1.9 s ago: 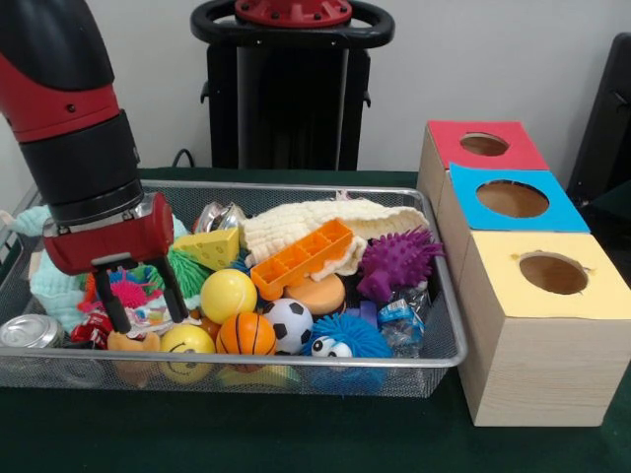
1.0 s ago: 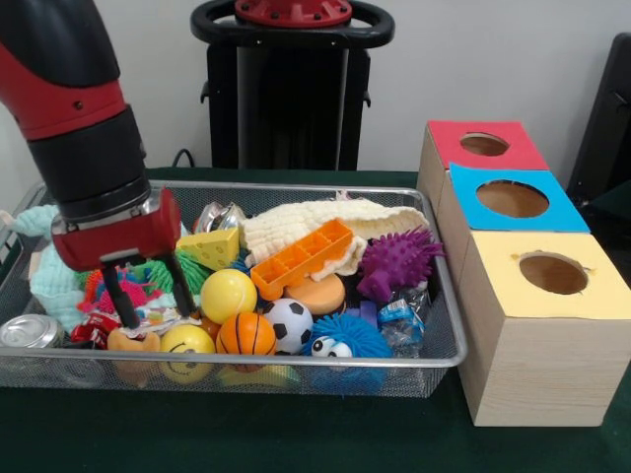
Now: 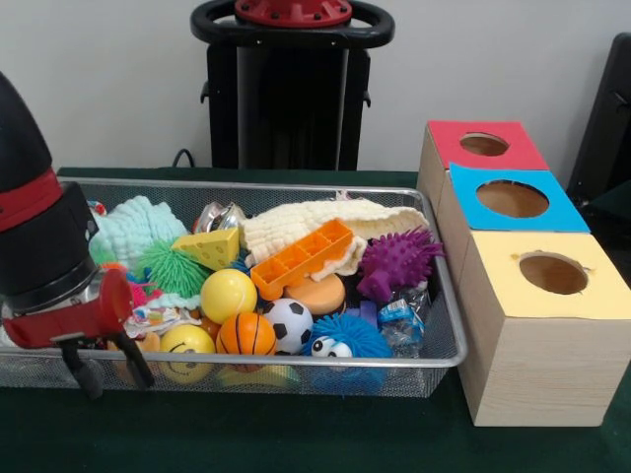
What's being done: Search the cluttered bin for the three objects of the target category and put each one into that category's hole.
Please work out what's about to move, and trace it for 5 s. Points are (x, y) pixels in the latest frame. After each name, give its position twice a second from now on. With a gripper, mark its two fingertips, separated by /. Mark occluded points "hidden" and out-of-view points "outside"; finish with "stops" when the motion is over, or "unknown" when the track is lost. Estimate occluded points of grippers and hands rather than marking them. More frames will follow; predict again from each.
small tan teddy bear: (134, 356) (134, 356) (134, 356) (134, 356) (134, 356) (127, 356) (112, 358) stops
crumpled multicolored wrapper: (156, 321) (156, 321) (156, 321) (156, 321) (155, 321) (149, 322) (138, 325) (137, 325) (137, 325) (139, 325) (144, 324)
gripper: (139, 393)/(100, 401) (105, 342)/(64, 351) (72, 309)/(29, 317) (93, 318)/(51, 326) (134, 325)/(96, 333) (158, 339)/(123, 347) (143, 349)/(111, 356) (143, 351)/(110, 358) (141, 354)/(108, 361) (132, 376)/(97, 381) (130, 376)/(105, 379)

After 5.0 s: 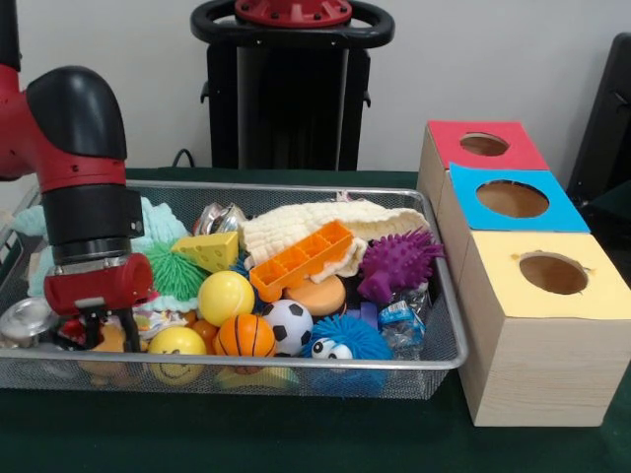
small tan teddy bear: (109, 361) (120, 359) (121, 350) (124, 320) (125, 284) (122, 240) (149, 200) (190, 162) (257, 100) (327, 34) (395, 8)
crumpled multicolored wrapper: (144, 324) (151, 323) (152, 318) (156, 305) stops
gripper: (130, 376)/(105, 379) (125, 379)/(124, 379) (123, 373)/(122, 373) (124, 337)/(123, 337) (126, 303)/(125, 303) (118, 259)/(117, 259) (140, 221)/(138, 221) (184, 176)/(183, 176) (252, 111)/(250, 111) (322, 41)/(321, 41) (388, 6)/(386, 6)

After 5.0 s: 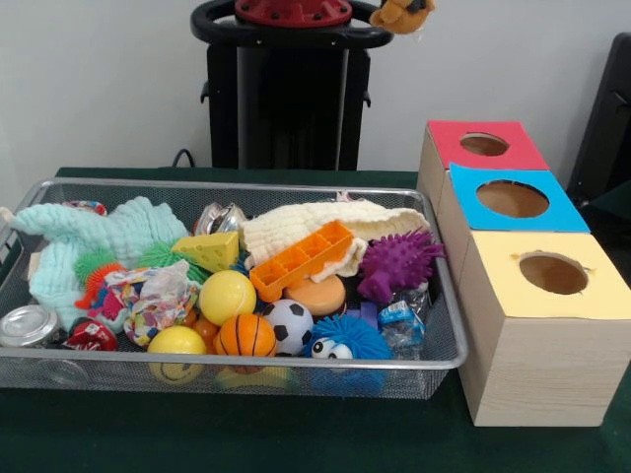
small tan teddy bear: (401, 6) (441, 3) (449, 3) (436, 20) (430, 56) (443, 90) (461, 104) (465, 112) (467, 125) (480, 132) (493, 130)
gripper: (389, 6)/(387, 6) outside outside (432, 16)/(431, 16) (424, 68)/(423, 68) (437, 102)/(436, 102) (457, 116)/(455, 115) (462, 122)/(461, 122) (459, 138)/(458, 138) (476, 145)/(475, 145) (495, 142)/(494, 142)

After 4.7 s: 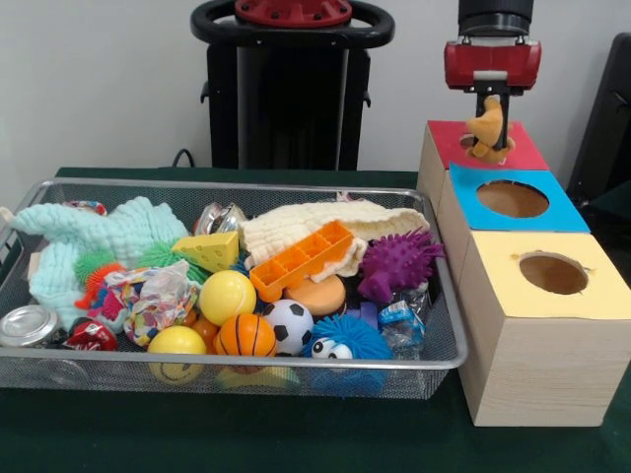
small tan teddy bear: (489, 132) (496, 129) (492, 126) (476, 126) (479, 127) (481, 128) (479, 129) hidden hidden hidden hidden
gripper: (482, 145)/(481, 145) (497, 141)/(496, 141) (493, 138)/(492, 138) (472, 137)/(471, 137) (470, 137)/(469, 137) (477, 138)/(476, 138) (481, 140)/(468, 139) (492, 139)/(461, 136) (491, 137)/(461, 134) (474, 121)/(474, 121) (462, 89)/(462, 89)

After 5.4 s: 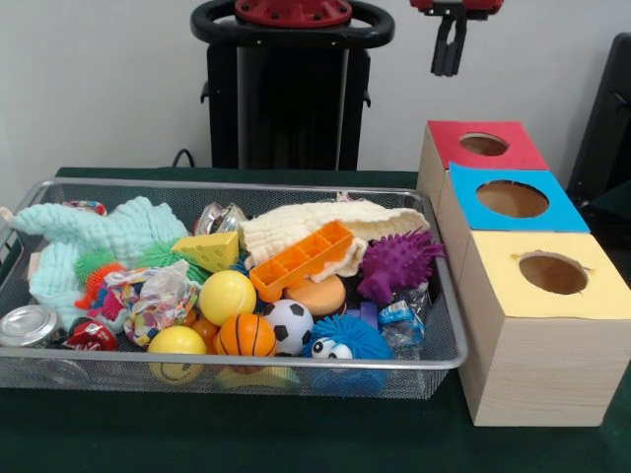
gripper: (434, 69)/(434, 69) (373, 54)/(373, 54) (341, 74)/(341, 74) (358, 118)/(358, 118) (349, 158)/(349, 158) (316, 173)/(316, 173) (277, 171)/(277, 171) (208, 139)/(208, 139) (115, 95)/(115, 95) (118, 77)/(92, 82) (160, 99)/(129, 105)

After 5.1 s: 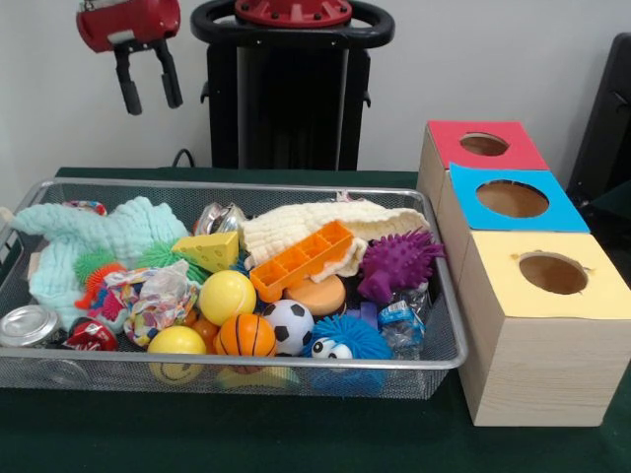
gripper: (169, 107)/(138, 113) (136, 87)/(105, 91) (119, 88)/(86, 87) (178, 133)/(145, 135) (206, 156)/(176, 160) (201, 166)/(173, 169) (203, 172)/(176, 174) (200, 179)/(173, 182) (193, 179)/(167, 181) (164, 172)/(138, 173) (112, 156)/(86, 155)

